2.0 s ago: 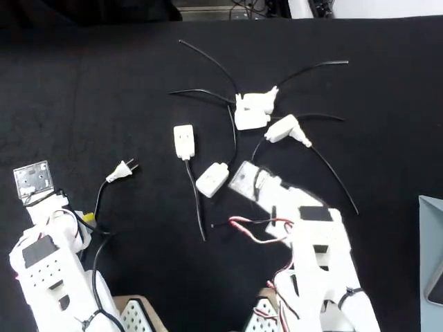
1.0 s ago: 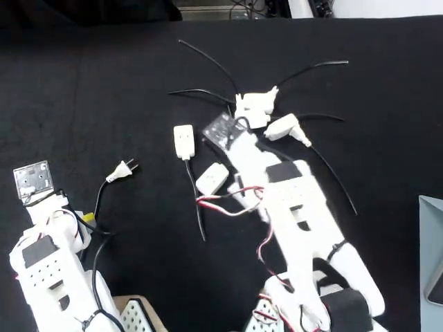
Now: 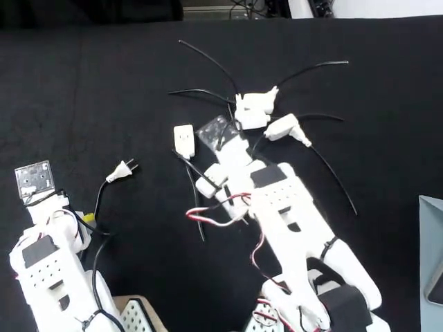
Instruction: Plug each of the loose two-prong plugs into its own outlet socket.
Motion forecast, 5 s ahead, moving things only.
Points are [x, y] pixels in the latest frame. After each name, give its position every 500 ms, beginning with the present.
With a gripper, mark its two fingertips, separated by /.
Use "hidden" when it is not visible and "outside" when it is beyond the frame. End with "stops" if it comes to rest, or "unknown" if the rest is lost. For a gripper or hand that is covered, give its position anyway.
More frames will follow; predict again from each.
white two-prong plug with black cord: [234, 206] [232, 206] [230, 207] [228, 207] [227, 206] [230, 205] [230, 204] [229, 202] hidden [176, 167] [175, 177]
left gripper: [60, 221]/[94, 216] [60, 221]/[94, 216] [60, 221]/[94, 216] [60, 221]/[94, 216] [60, 221]/[94, 216] [60, 221]/[94, 216] [60, 221]/[94, 216] [60, 221]/[94, 216] [64, 216]/[99, 212] [78, 178]/[120, 176] [111, 155]/[154, 155]
right gripper: [228, 210]/[240, 200] [226, 212]/[238, 201] [224, 213]/[235, 201] [223, 213]/[235, 201] [222, 212]/[234, 200] [224, 211]/[235, 199] [224, 209]/[235, 197] [223, 207]/[235, 196] [219, 184]/[231, 174] [189, 172]/[203, 163] [169, 184]/[184, 174]

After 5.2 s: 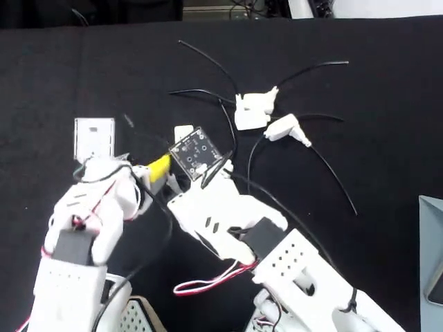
white outlet socket with black cord: [218, 176] hidden [218, 176] [218, 176] [217, 176] [197, 179] [170, 183] hidden [165, 192] [165, 202] [162, 208]
white two-prong plug with black cord: [174, 184] [186, 178] [258, 126] [293, 122] stops
left gripper: [127, 154]/[169, 156] [129, 156]/[172, 160] [150, 167]/[188, 173] [202, 172]/[233, 185] [209, 169]/[236, 180] [193, 165]/[216, 171] [168, 175]/[193, 182] [172, 205]/[195, 216] [166, 190]/[187, 198] [159, 193]/[180, 199] [152, 200]/[175, 208]
right gripper: [169, 190]/[183, 180] [179, 184]/[192, 174] [251, 129]/[267, 125] [285, 121]/[301, 122] stops

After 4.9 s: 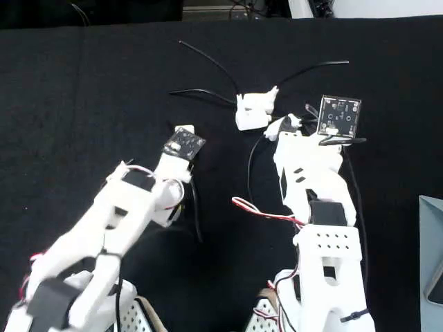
white outlet socket with black cord: [165, 211] [150, 196] [143, 198] [138, 199] [136, 197] [134, 195] [139, 199] [150, 198] [155, 196] stops
white outlet socket with black cord: [184, 142] [184, 142] [185, 142] [186, 142] [186, 142] [186, 142] [189, 142] [199, 143] [206, 145] stops
white two-prong plug with black cord: [295, 122] [292, 122] [290, 125] [288, 127] [288, 127] [288, 127] [288, 127] [288, 127] [271, 136] [221, 161] [168, 192]
left gripper: [156, 201]/[179, 209] [136, 196]/[159, 205] [134, 192]/[157, 201] [133, 190]/[156, 198] [131, 190]/[155, 199] [129, 190]/[154, 199] [133, 193]/[155, 202] [141, 194]/[164, 204] [134, 191]/[161, 199] [96, 195]/[129, 197] [77, 201]/[112, 199]
right gripper: [287, 121]/[303, 122] [284, 121]/[300, 122] [281, 124]/[298, 124] [279, 127]/[296, 127] [279, 127]/[296, 127] [279, 127]/[296, 127] [279, 127]/[296, 127] [279, 127]/[296, 127] [262, 137]/[278, 134] [214, 166]/[228, 157] [163, 198]/[174, 186]

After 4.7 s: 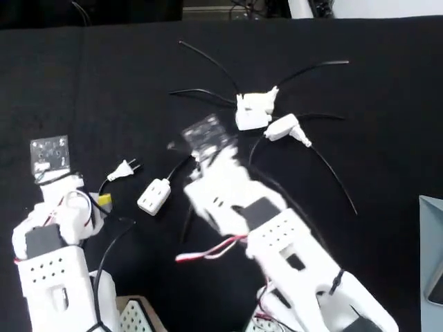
white outlet socket with black cord: [154, 196] [154, 196] [154, 196] hidden hidden hidden hidden hidden hidden hidden [245, 156]
white outlet socket with black cord: [206, 145] [206, 145] [206, 145] [206, 145] [206, 145] [208, 145] [218, 147] stops
white two-prong plug with black cord: [196, 175] [157, 197] [146, 195] hidden hidden hidden hidden hidden hidden hidden hidden
left gripper: [76, 199]/[111, 198] [78, 202]/[112, 200] [78, 202]/[112, 200] [78, 203]/[113, 201] [79, 204]/[113, 203] [80, 209]/[115, 207] [79, 207]/[113, 205] [73, 208]/[107, 205] [65, 209]/[99, 204] [58, 211]/[92, 204] [53, 211]/[87, 204]
right gripper: [190, 181]/[202, 170] [152, 204]/[162, 191] [140, 203]/[150, 190] [141, 205]/[151, 191] [141, 206]/[151, 192] [141, 201]/[151, 188] [155, 169]/[167, 157] [209, 120]/[224, 110] [191, 141]/[211, 126] [174, 162]/[198, 142] [146, 180]/[167, 156]

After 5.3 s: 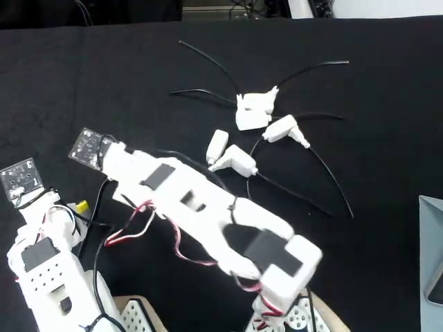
white two-prong plug with black cord: [123, 171] hidden hidden [127, 166] [142, 149] hidden hidden hidden hidden [183, 170] hidden
left gripper: [53, 211]/[87, 203] [53, 211]/[87, 203] [53, 211]/[87, 203] [53, 211]/[87, 203] [53, 211]/[87, 203] [53, 211]/[87, 203] [53, 211]/[87, 203] [53, 211]/[87, 203] [72, 190]/[110, 184] [96, 165]/[140, 159] [130, 158]/[175, 159]
right gripper: [120, 190]/[134, 162] [111, 185]/[127, 159] [114, 184]/[125, 166] [122, 174]/[131, 160] [143, 159]/[154, 146] [178, 173]/[189, 161] [213, 188]/[224, 176] [216, 185]/[227, 173] [202, 183]/[215, 172] [184, 181]/[198, 171] [186, 189]/[200, 179]

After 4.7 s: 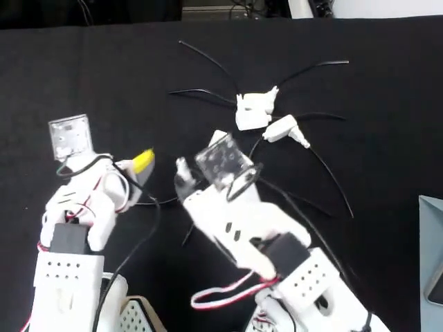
white outlet socket with black cord: [217, 147] [217, 147] [217, 147] [217, 147] [215, 147] [209, 148] hidden hidden hidden [157, 205] [163, 211]
left gripper: [105, 154]/[152, 149] [146, 161]/[190, 165] [153, 157]/[192, 167] [168, 148]/[199, 160] [198, 142]/[224, 151] [196, 140]/[215, 147] [169, 143]/[186, 152] [141, 170]/[157, 182] [146, 194]/[163, 208] [128, 181]/[153, 190] [133, 193]/[159, 204]
right gripper: [176, 181]/[192, 171] [193, 194]/[206, 184] [222, 164]/[236, 157] [263, 120]/[278, 118] [275, 113]/[289, 112] [275, 113]/[289, 112] [275, 113]/[289, 112] [274, 113]/[289, 113] stops

